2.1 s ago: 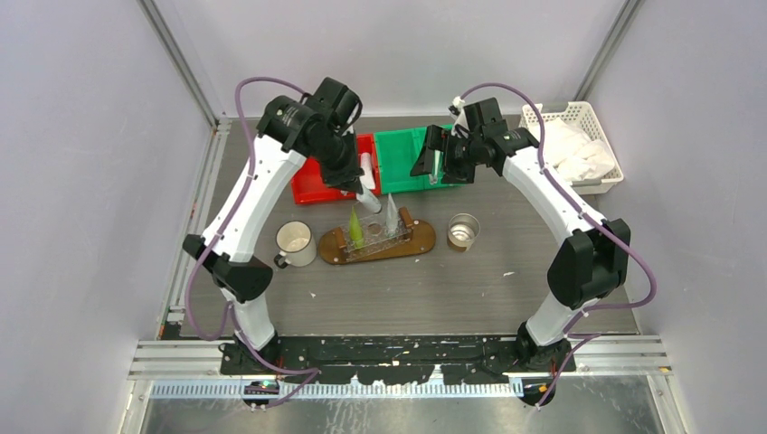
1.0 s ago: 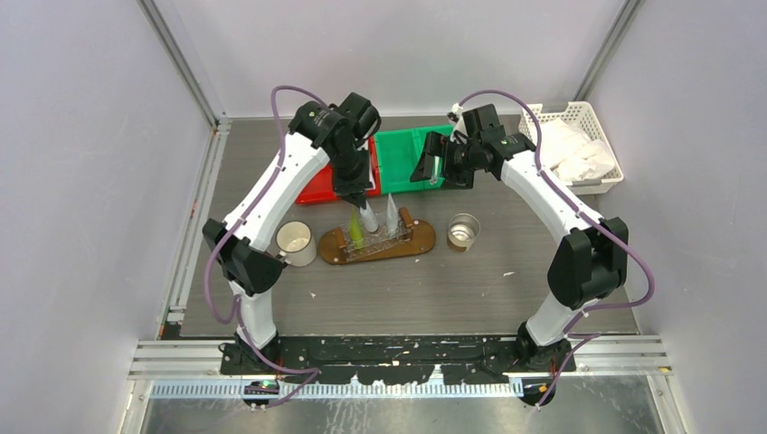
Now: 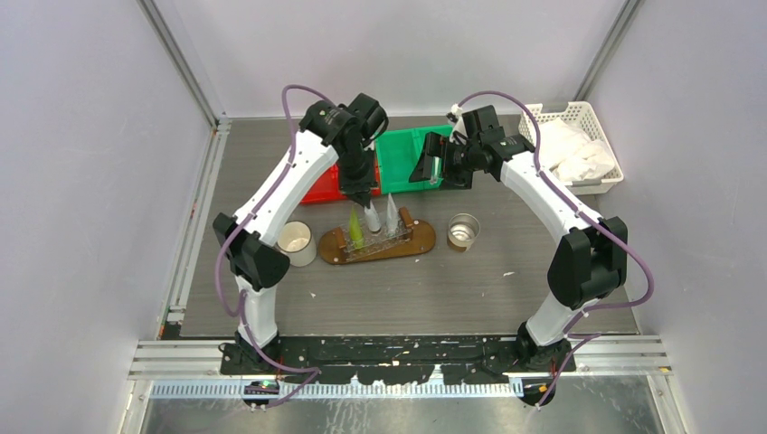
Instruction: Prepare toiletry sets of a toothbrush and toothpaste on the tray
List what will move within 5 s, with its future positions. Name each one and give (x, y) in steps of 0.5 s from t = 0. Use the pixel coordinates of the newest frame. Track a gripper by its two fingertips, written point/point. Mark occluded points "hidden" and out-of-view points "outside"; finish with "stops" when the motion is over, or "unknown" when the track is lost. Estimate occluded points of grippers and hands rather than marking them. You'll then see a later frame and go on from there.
robot's left gripper: (368, 206)/(369, 206) (370, 212)/(373, 212) (370, 205)/(381, 205) (337, 216)/(348, 216) (323, 261)/(331, 258) (332, 246)/(337, 243) (328, 247)/(333, 244) (331, 250)/(336, 247) (328, 242)/(333, 238) (332, 238)/(337, 235) (335, 235)/(340, 231)
robot's right gripper: (411, 180)/(439, 187) (411, 185)/(438, 192) (411, 185)/(438, 192) (414, 194)/(442, 201) (402, 171)/(428, 181) (381, 168)/(393, 189) (380, 173)/(391, 194) (383, 173)/(393, 195) (385, 184)/(395, 206) stops

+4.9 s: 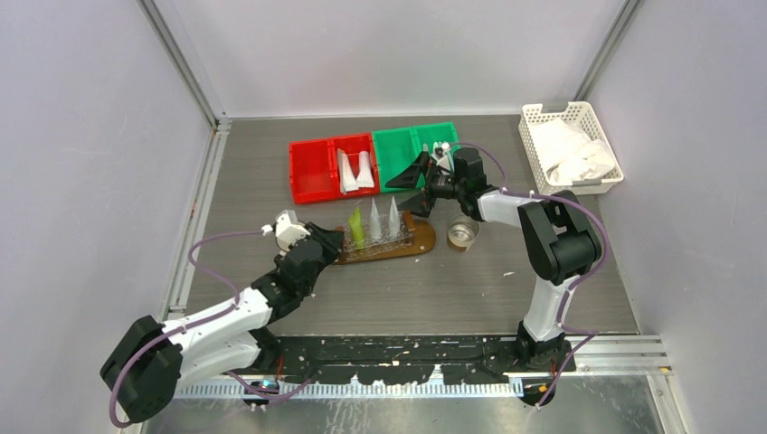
robot's left gripper: (335, 235)/(340, 231) (335, 232)/(341, 229) (335, 230)/(340, 226) (327, 232)/(339, 224) (299, 223)/(320, 209) (281, 207)/(319, 198) (278, 174)/(317, 168) (285, 186)/(320, 178) stops
robot's right gripper: (386, 186)/(395, 207) (386, 187)/(395, 207) (386, 187)/(396, 208) (387, 188)/(397, 209) (406, 152)/(413, 174) (425, 131)/(451, 147) (473, 123)/(503, 140) (444, 135)/(463, 143) (430, 163)/(444, 168) (432, 167)/(441, 171) (435, 170)/(437, 170)

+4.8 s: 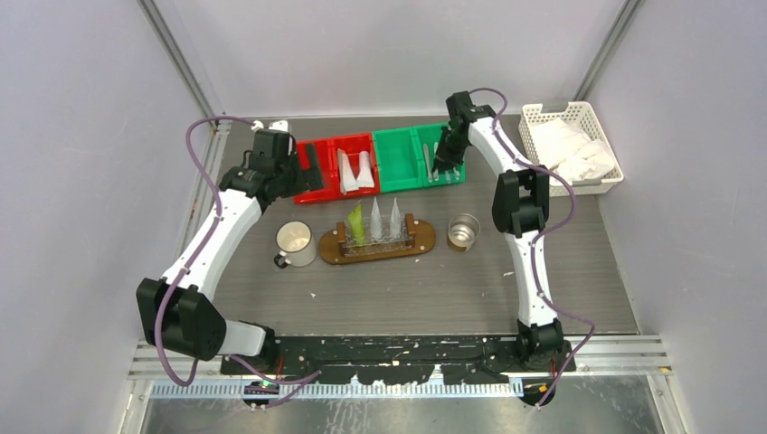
white toothbrush: (437, 162) (449, 188) (460, 214) (472, 240) (469, 238) stops
robot's left gripper: (286, 189)/(321, 181) (287, 189)/(322, 181) (291, 193)/(325, 184) (307, 213)/(338, 203) (307, 211)/(338, 201) (307, 211)/(338, 201) (306, 212)/(336, 201) (294, 204)/(326, 195) (284, 205)/(317, 196) stops
robot's right gripper: (435, 170)/(437, 171) (436, 162)/(438, 162) (458, 173)/(460, 174) (472, 248)/(474, 250) (466, 245)/(468, 246) (462, 246)/(465, 247) (463, 218)/(479, 227) (450, 160)/(461, 166) (447, 172)/(458, 176) (430, 172)/(440, 176) (430, 168)/(440, 172)

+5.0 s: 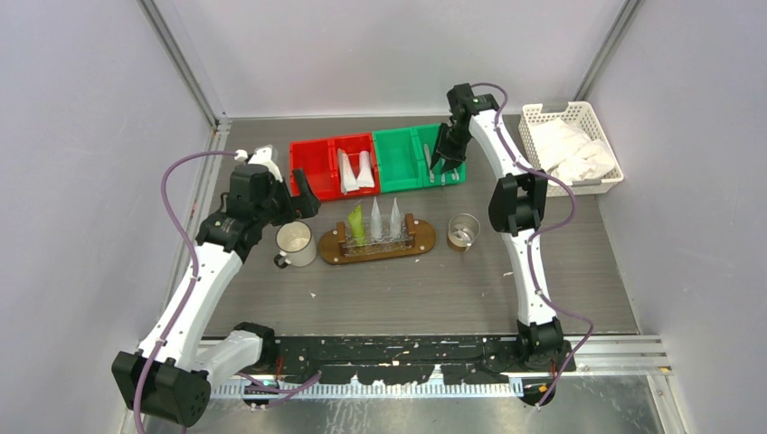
pale blue toothbrush: (443, 164) (443, 164) (443, 164) (443, 164) (443, 163) (415, 162) (360, 167) (328, 228) (318, 253) (312, 251) (306, 249)
robot's left gripper: (284, 209)/(318, 201) (284, 210)/(318, 202) (284, 211)/(318, 203) (284, 211)/(318, 203) (283, 211)/(317, 204) (267, 212)/(303, 203) (254, 228)/(289, 215) (237, 254)/(268, 236) (243, 260)/(273, 242) stops
robot's right gripper: (430, 168)/(440, 172) (431, 163)/(441, 167) (437, 165)/(447, 168) (437, 167)/(447, 170) (438, 173)/(440, 174) (437, 148)/(440, 149) (364, 184)/(366, 184) (330, 244)/(333, 244) (321, 264)/(324, 264) (312, 259)/(315, 259) (306, 258)/(309, 258)

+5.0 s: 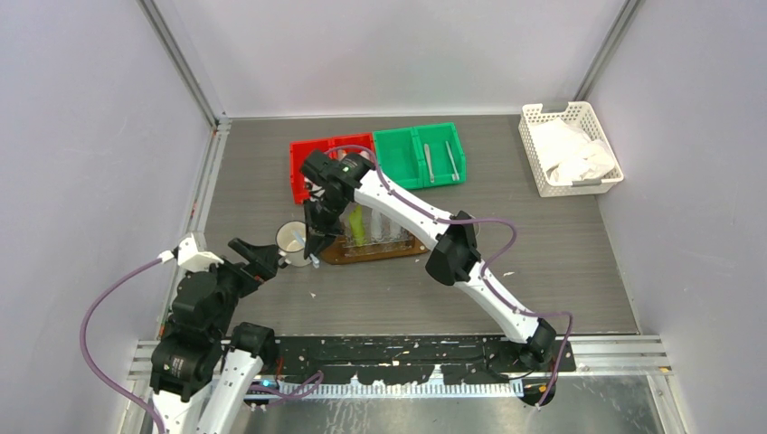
robot's left gripper: (245, 262)/(274, 244) (245, 262)/(274, 245) (245, 262)/(274, 245) (245, 256)/(277, 239) (261, 213)/(296, 200) (280, 172)/(316, 161) (270, 175)/(302, 162) (277, 179)/(307, 166) (287, 163)/(315, 151) (296, 160)/(324, 149) (276, 148)/(307, 133)
robot's right gripper: (306, 258)/(309, 259) (303, 253)/(305, 254) (299, 249)/(309, 251) (303, 215)/(330, 222) (373, 147)/(405, 153) (442, 139)/(473, 149) (453, 147)/(481, 153) (444, 145)/(467, 150) (453, 167)/(464, 169) (453, 167)/(474, 171) (462, 145)/(489, 151)

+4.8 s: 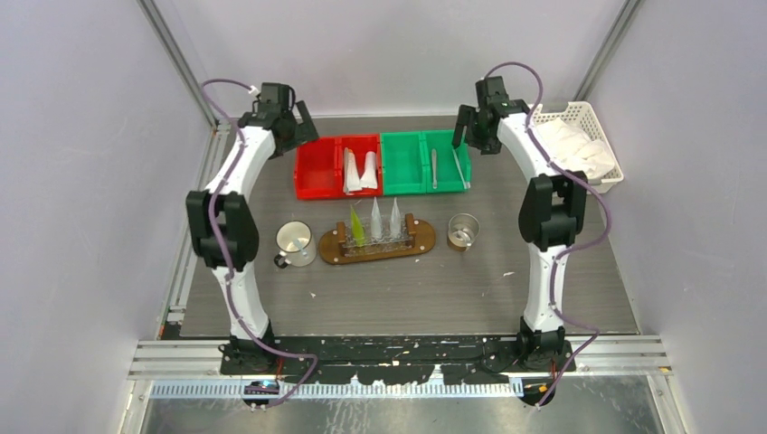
white toothbrush: (463, 239) (463, 239) (463, 239) (463, 239) (463, 239) (463, 239) (464, 239) (466, 239) (468, 237) (471, 236) (468, 223)
metal cup: (463, 231) (463, 231) (463, 231) (463, 231) (463, 231) (463, 231) (464, 231) (466, 230) (465, 230) (462, 230) (456, 214)
robot's left gripper: (284, 152)/(314, 139) (315, 200)/(352, 193) (316, 262)/(355, 262) (273, 252)/(311, 240) (253, 240)/(286, 220) (252, 261)/(285, 243) (252, 266)/(284, 247) (257, 264)/(284, 247) (268, 256)/(279, 250) (275, 245)/(277, 245) (275, 246)/(276, 246)
robot's right gripper: (455, 147)/(481, 152) (463, 175)/(493, 180) (464, 231)/(494, 234) (484, 226)/(508, 237) (492, 215)/(511, 227) (486, 218)/(504, 230) (471, 225)/(489, 235) (477, 233)/(489, 239) (474, 234)/(475, 234) (474, 234)/(476, 234) (470, 218)/(471, 218)

